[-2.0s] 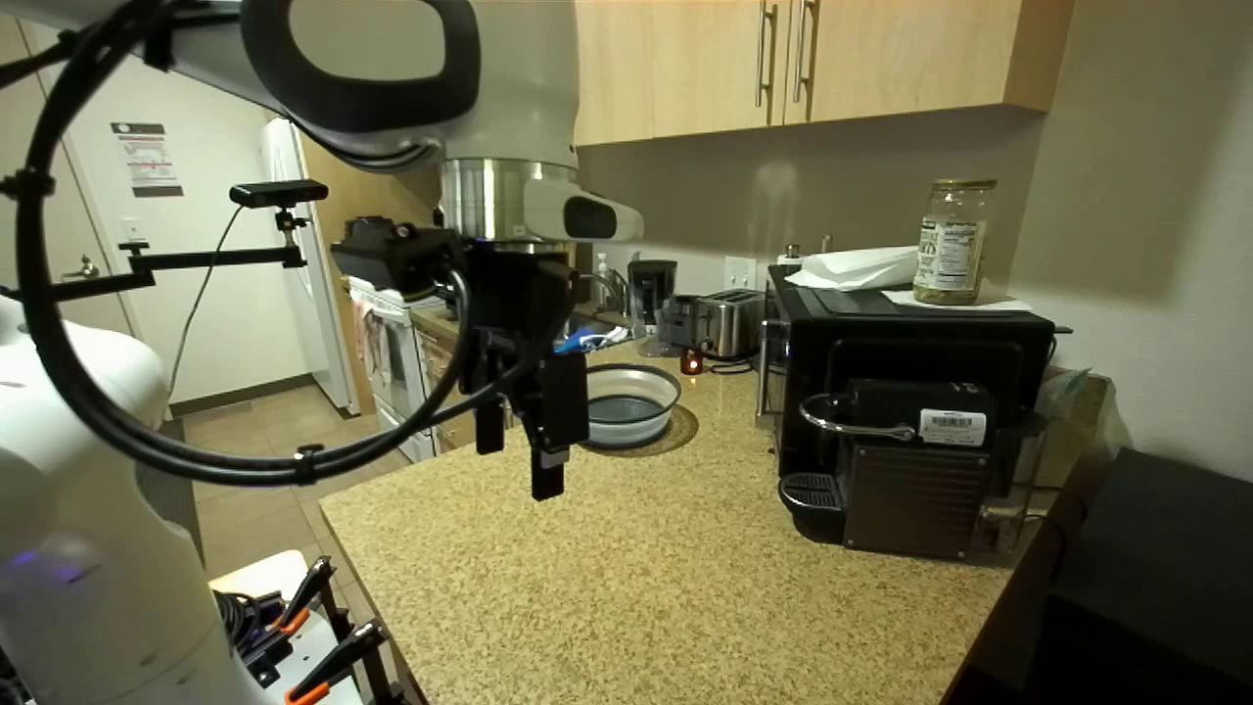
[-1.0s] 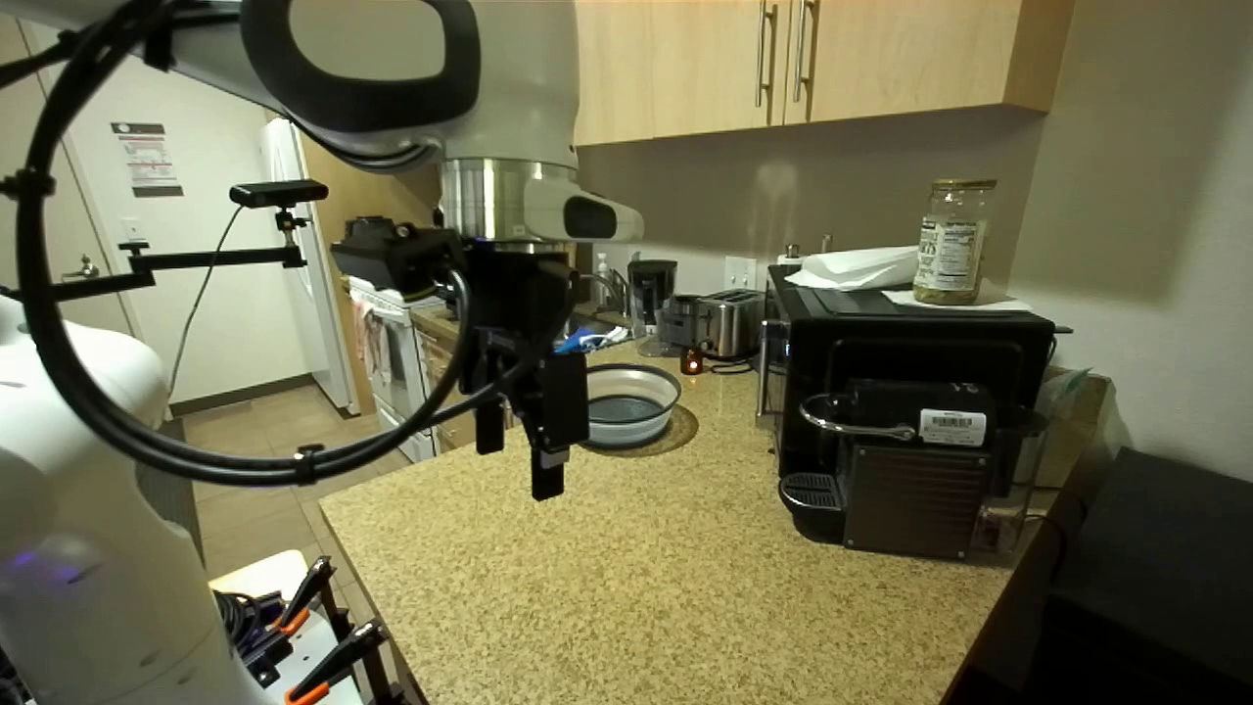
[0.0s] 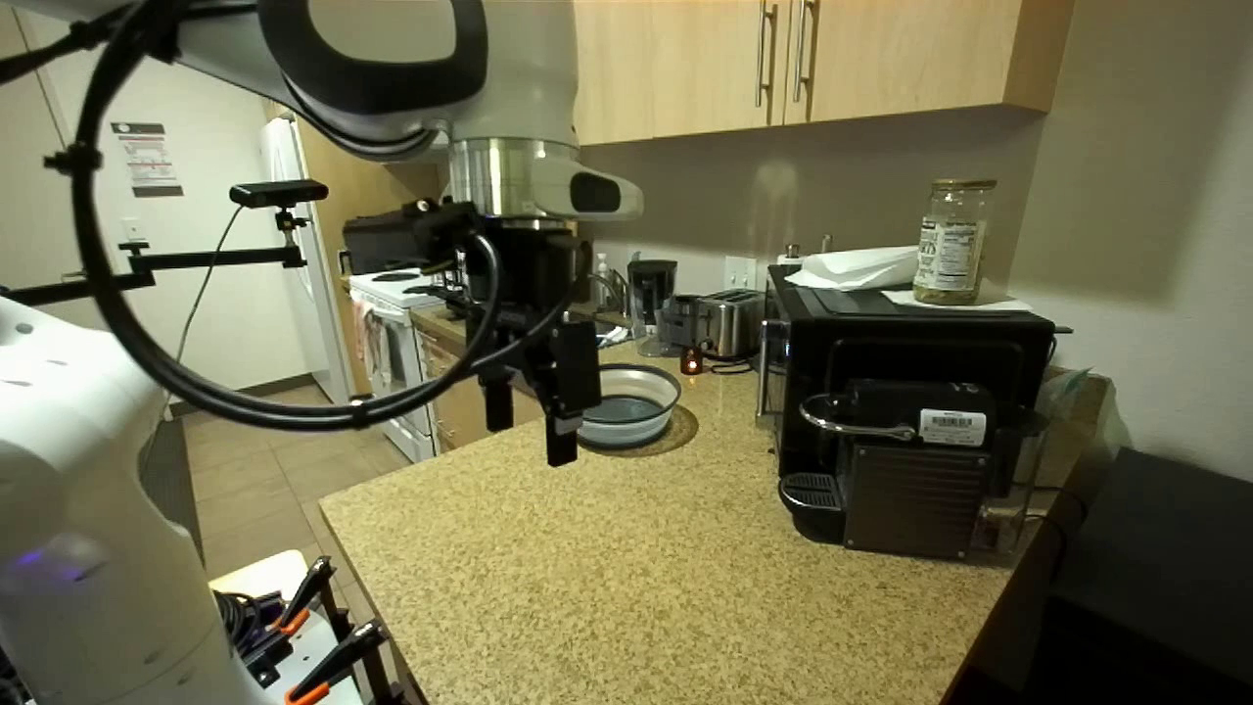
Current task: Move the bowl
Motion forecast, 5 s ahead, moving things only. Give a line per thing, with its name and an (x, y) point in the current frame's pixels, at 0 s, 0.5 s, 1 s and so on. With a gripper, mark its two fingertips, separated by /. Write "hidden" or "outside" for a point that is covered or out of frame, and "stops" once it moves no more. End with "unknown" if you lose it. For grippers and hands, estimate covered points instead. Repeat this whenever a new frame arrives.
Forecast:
gripper: (559, 465)/(504, 434) (573, 422)/(514, 400) (586, 394)/(527, 375) (600, 375)/(541, 357) (606, 369)/(546, 356) (604, 357)/(543, 349) (607, 332)/(546, 330) stops

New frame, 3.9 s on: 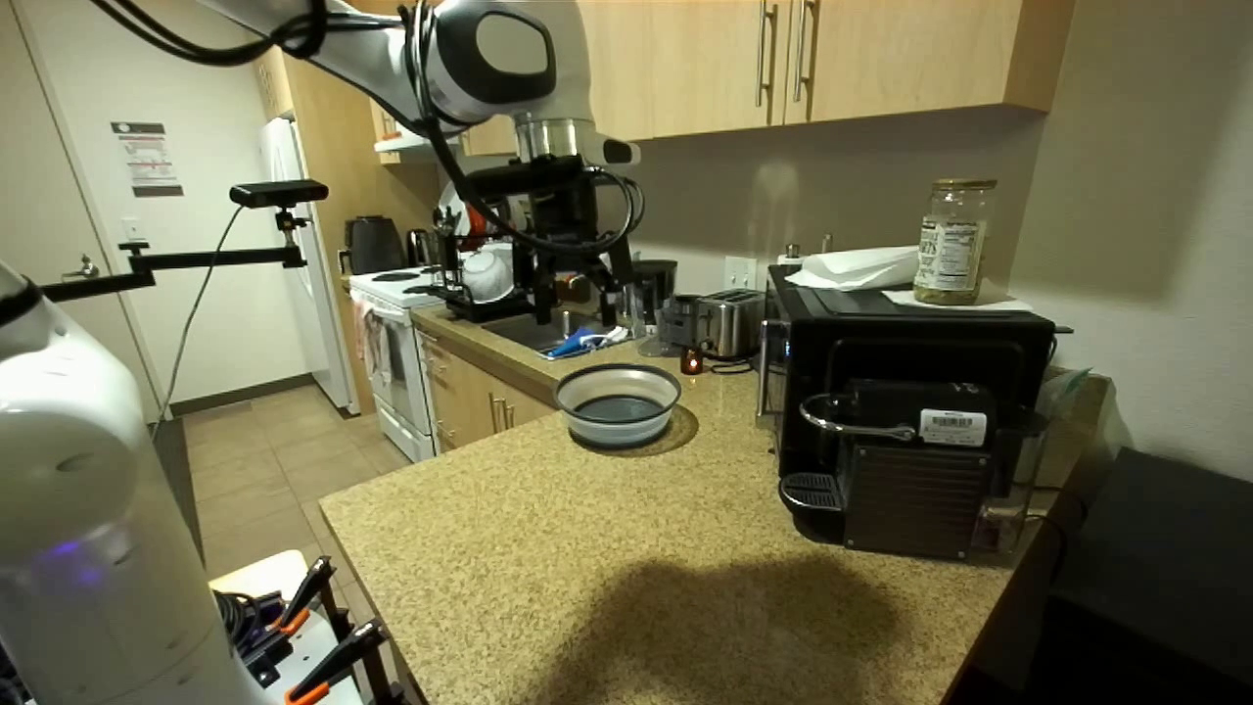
gripper: (608, 326)/(549, 325) (608, 326)/(549, 325) (608, 326)/(549, 326) (625, 314)/(567, 316) (636, 310)/(584, 309) (645, 313)/(598, 310) (646, 334)/(603, 328) (644, 355)/(603, 347) (648, 368)/(607, 360) (653, 384)/(617, 374) (654, 383)/(624, 370)

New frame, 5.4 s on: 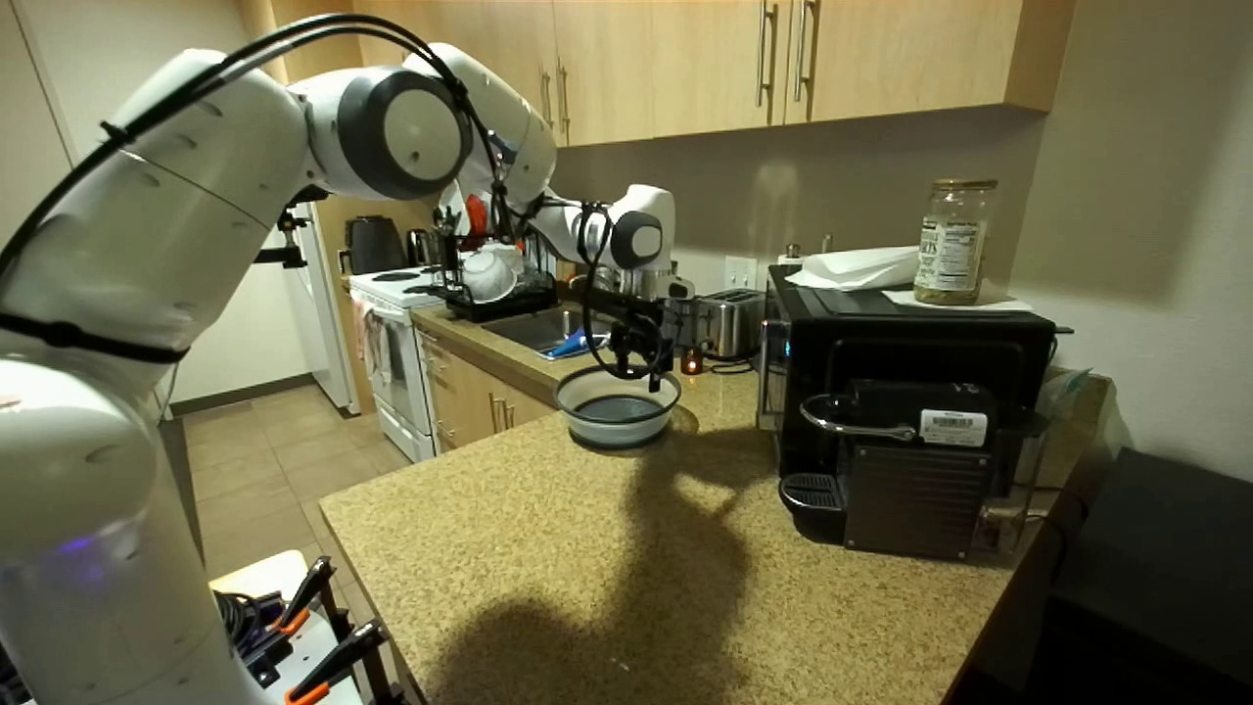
gripper: (653, 391)/(624, 377) (655, 393)/(626, 379) (655, 393)/(626, 379) (655, 394)/(626, 380) (655, 414)/(626, 399) (650, 419)/(623, 402) (646, 423)/(621, 403) (643, 427)/(628, 415) (637, 423)/(634, 421) (637, 421)/(635, 420) (640, 412)/(638, 410)

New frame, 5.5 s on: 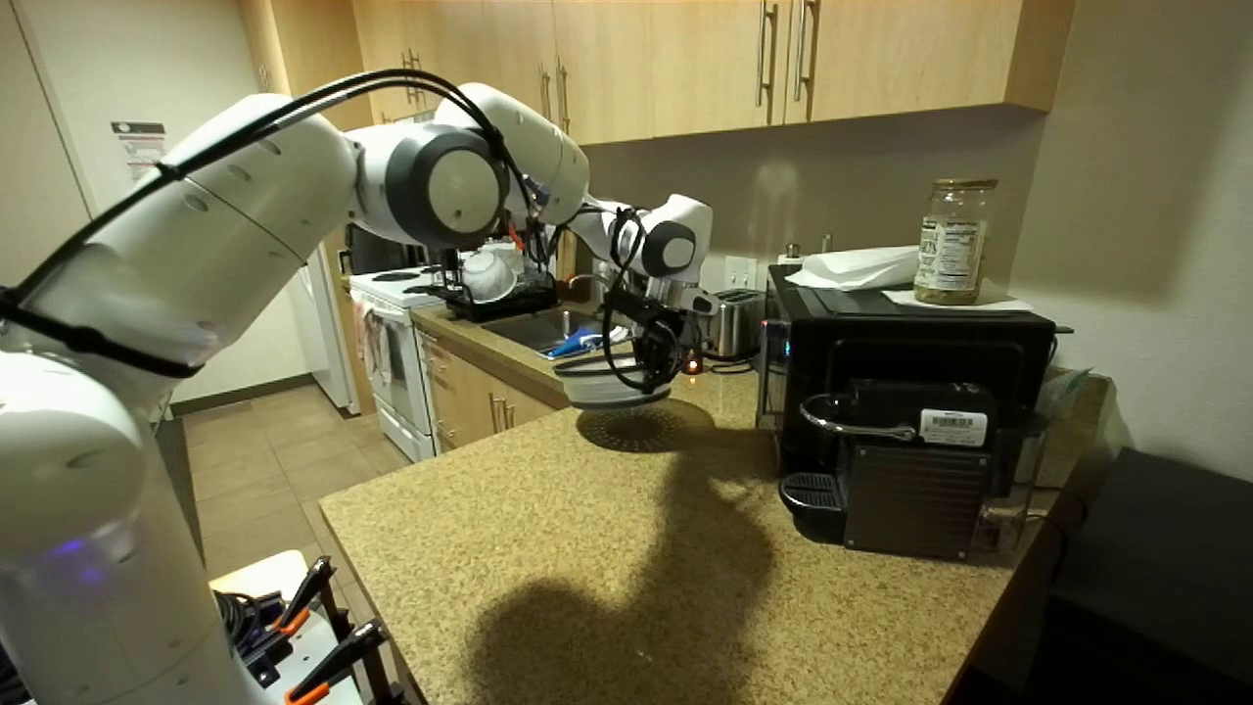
gray and white colander bowl: (615, 380) (615, 384) (603, 384) (583, 387) (566, 389) (566, 393) (568, 398) (588, 414) (608, 430) (626, 448) (632, 476)
gripper: (648, 396)/(646, 394) (652, 397)/(650, 396) (643, 400)/(641, 398) (622, 404)/(620, 402) (605, 414)/(603, 412) (595, 424)/(593, 422) (591, 432)/(589, 429) (603, 455)/(602, 452) (609, 473)/(608, 470) (620, 496)/(620, 492) (621, 516)/(622, 512)

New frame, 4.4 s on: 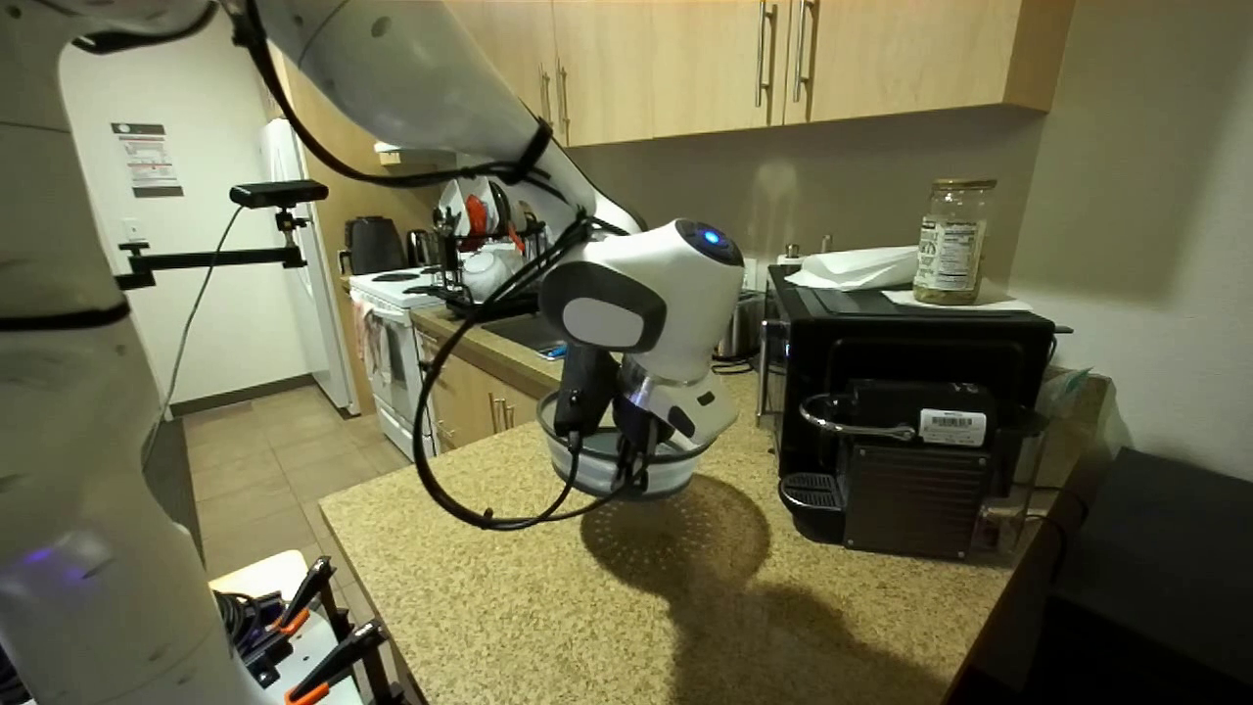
gray and white colander bowl: (624, 443) (631, 470) (637, 498) (637, 517) (635, 534) stops
gripper: (617, 493)/(617, 489) (624, 512)/(625, 508) (609, 540)/(610, 536) (602, 578)/(603, 573) (599, 598)/(601, 594) stops

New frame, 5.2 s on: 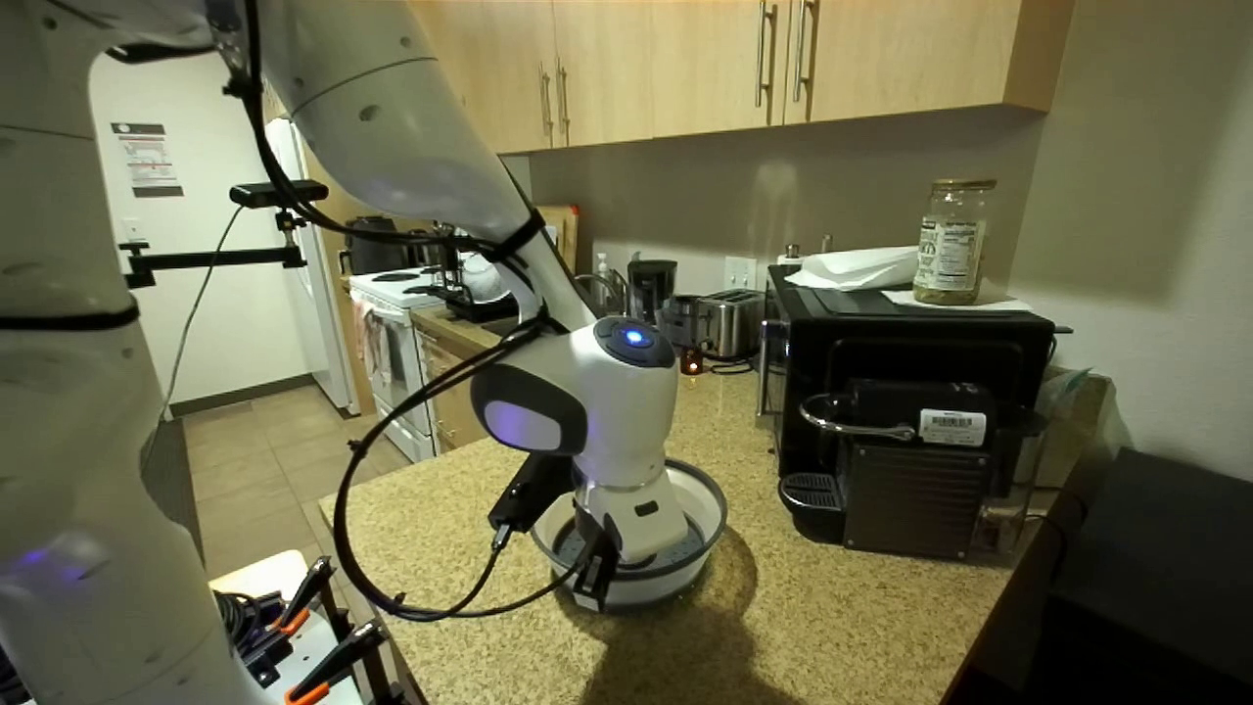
gripper: (594, 607)/(606, 578) (593, 610)/(608, 572) (589, 618)/(613, 560) (589, 619)/(613, 557) (589, 619)/(614, 557) (589, 619)/(614, 557) (600, 620)/(625, 557) (617, 615)/(639, 552) (629, 626)/(650, 564) (638, 583)/(651, 523) (612, 526)/(614, 472)

